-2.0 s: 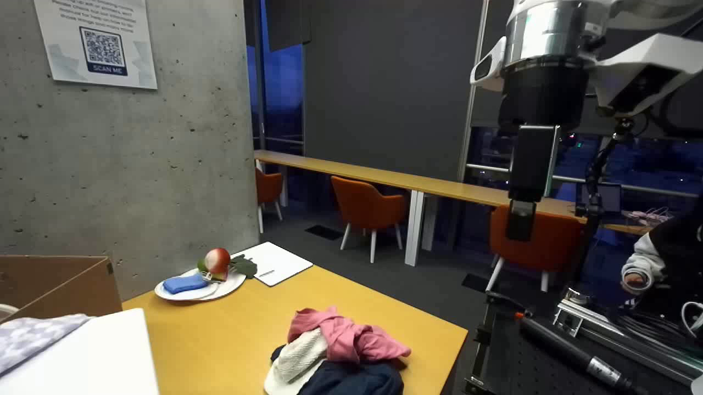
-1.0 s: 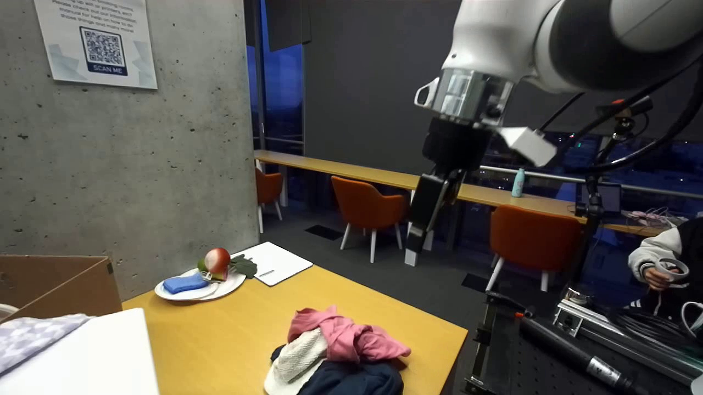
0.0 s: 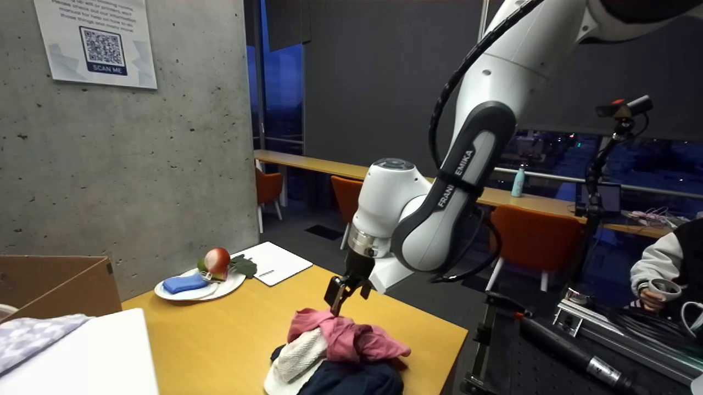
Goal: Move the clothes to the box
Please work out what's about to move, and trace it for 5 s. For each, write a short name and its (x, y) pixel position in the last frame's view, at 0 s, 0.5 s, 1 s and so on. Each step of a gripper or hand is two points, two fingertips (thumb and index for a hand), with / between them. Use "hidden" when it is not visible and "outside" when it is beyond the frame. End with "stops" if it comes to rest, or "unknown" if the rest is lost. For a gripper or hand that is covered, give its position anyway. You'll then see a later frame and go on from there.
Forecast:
pink shirt: (345, 335) (345, 335) (345, 336) (344, 333) (332, 316) (290, 297) (228, 307) (149, 318) (96, 332) (84, 348) (82, 349)
white VR controller: (662, 293) (659, 290) (658, 288) (663, 283) (678, 274) (690, 274) hidden hidden hidden hidden hidden
operator's hand: (656, 293)/(660, 304) (651, 289)/(654, 301) (649, 286)/(651, 298) (654, 282)/(656, 293) (669, 275)/(672, 286) (689, 280)/(694, 291) (699, 282)/(702, 293) outside outside outside outside
gripper: (361, 297)/(334, 313) (343, 327)/(312, 346) (358, 320)/(332, 337) (351, 327)/(340, 333) (332, 297)/(330, 298) (288, 256)/(286, 257) (218, 237)/(214, 239) (131, 255)/(125, 257) (42, 289)/(34, 292) outside (3, 323)/outside

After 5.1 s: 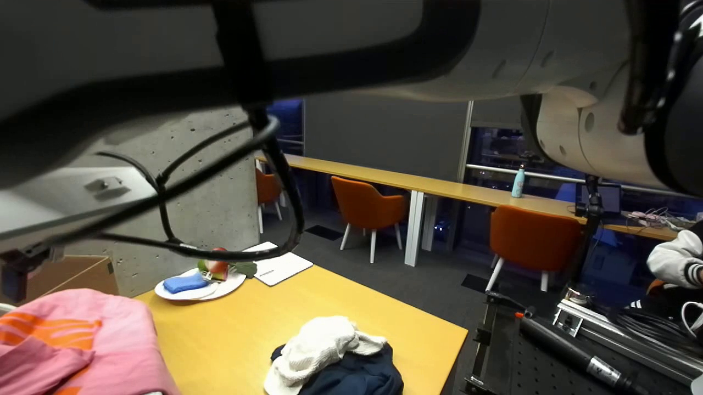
white VR controller: hidden (687, 264) (668, 268) (659, 275) (657, 278) (655, 281) (654, 285) (655, 291) (658, 293) (662, 292) (680, 279)
operator's hand: outside (681, 262)/(692, 276) (661, 265)/(664, 277) (650, 273)/(649, 285) (647, 277)/(647, 289) (645, 280)/(645, 292) (643, 284)/(644, 296) (646, 291)/(647, 302) (649, 293)/(651, 304) (652, 291)/(655, 302) (668, 280)/(673, 290)
gripper: (14, 296)/outside (145, 231)/(62, 264) (235, 256)/(185, 287) (286, 287)/(245, 314) (341, 325)/(307, 347) (404, 347)/(376, 368) (402, 325)/(374, 343) (365, 304)/(336, 318) (351, 318)/(321, 334) (338, 332)/(320, 342) (317, 314)/(313, 316)

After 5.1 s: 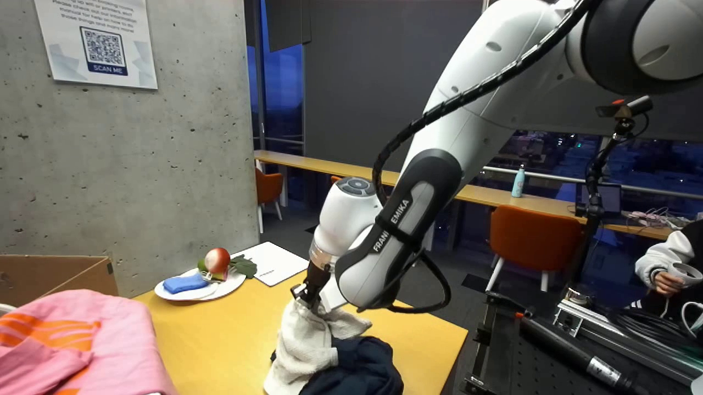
cream knitted cloth: (308, 343) (259, 313) (200, 291) (150, 295) (115, 310) (104, 322) (94, 333) (89, 335) (86, 331) (84, 326) (83, 325)
white VR controller: (682, 278) hidden hidden hidden hidden hidden hidden hidden hidden (671, 258) (663, 267)
operator's hand: (670, 279)/(676, 289) (693, 280)/(697, 291) outside outside outside outside outside outside outside (667, 255)/(670, 267) (657, 266)/(658, 277)
gripper: (313, 306)/(309, 308) (261, 257)/(256, 258) (199, 246)/(192, 249) (133, 221)/(124, 223) (58, 280)/(46, 285) (35, 320)/(22, 326) (34, 292)/outside (42, 234)/outside (94, 158)/outside (198, 191)/(119, 203) (285, 260)/(228, 282)

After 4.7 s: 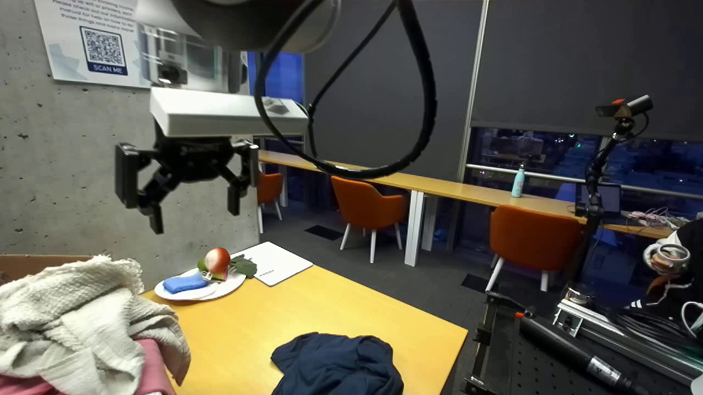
navy garment: (338, 368) (338, 368) (338, 368) (338, 368) (338, 368) (338, 368) (337, 368) (325, 360) (296, 320) (248, 270) (190, 259)
white VR controller: (671, 258) (659, 271) (652, 282) (654, 289) (656, 293) (657, 293) (660, 289) (670, 282) (687, 273) hidden hidden
operator's hand: (667, 255)/(670, 267) (652, 271)/(652, 282) (643, 283)/(641, 294) (643, 288)/(644, 300) (646, 292)/(647, 303) (649, 292)/(650, 303) (650, 288)/(652, 299) (657, 282)/(660, 292) (674, 273)/(681, 283) (694, 267)/(701, 276) outside
gripper: (230, 211)/(161, 227) (315, 281)/(265, 306) (392, 329)/(357, 351) (410, 333)/(382, 349) (382, 334)/(353, 349) (367, 346)/(345, 359) (357, 354)/(352, 357) (343, 333)/(342, 334) (305, 272)/(304, 273) (252, 208)/(251, 208) (173, 176)/(170, 176)

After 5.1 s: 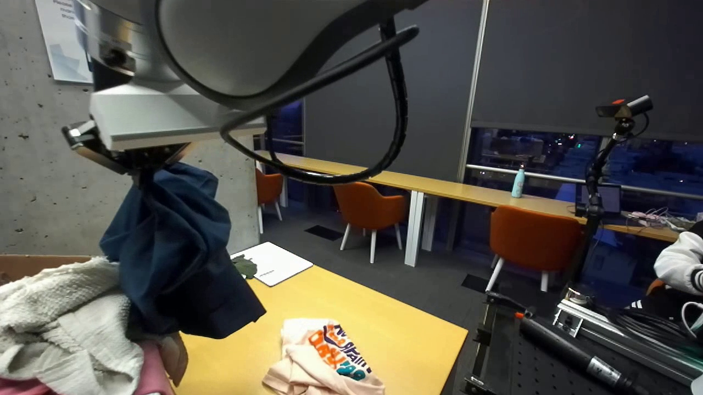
cream knitted cloth: (83, 325) (79, 331) (77, 341) stops
navy garment: (176, 258) (148, 296) (96, 312) (93, 330) (95, 328) (98, 325) stops
white VR controller: hidden hidden hidden hidden hidden (696, 240) (685, 246) (670, 256) (662, 274) (663, 290) (668, 300)
operator's hand: outside outside outside outside outside (687, 245)/(699, 257) (676, 248)/(684, 259) (663, 255)/(665, 266) (656, 273)/(656, 285) (656, 290)/(659, 302) (659, 300)/(668, 310)
gripper: (146, 180)/(143, 180) (76, 239)/(72, 241) outside outside outside (20, 169)/outside (136, 146)/(39, 149) (254, 197)/(193, 211) (345, 264)/(301, 284) (387, 326)/(353, 344) (363, 353)/(331, 374)

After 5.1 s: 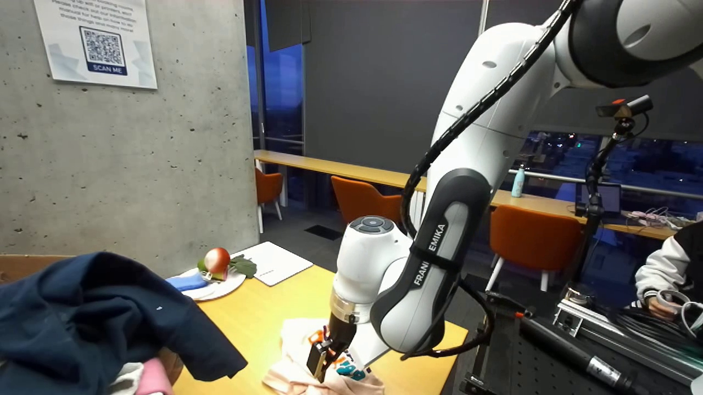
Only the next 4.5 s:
peach printed shirt: (322, 362) (322, 362) (322, 362) (322, 362) (322, 362) (321, 362) (317, 359) (314, 357) (310, 345) (308, 293)
white VR controller: (670, 302) (671, 301) (672, 290) (670, 294) (668, 299) (666, 302) (669, 290) (672, 279) (674, 269) (686, 262)
operator's hand: (660, 302)/(670, 312) (661, 299)/(671, 310) (660, 289)/(666, 300) (658, 291)/(664, 302) (656, 296)/(663, 307) (655, 298)/(661, 308) (656, 287)/(662, 298) (658, 277)/(663, 287) (660, 268)/(664, 278) (674, 262)/(682, 273)
gripper: (354, 355)/(322, 377) (323, 372)/outside (331, 371)/outside (350, 365)/(320, 392) (368, 376)/outside (382, 372)/outside (374, 383)/outside (360, 377)/(358, 379) (345, 309)/(342, 310) (325, 236)/(322, 237)

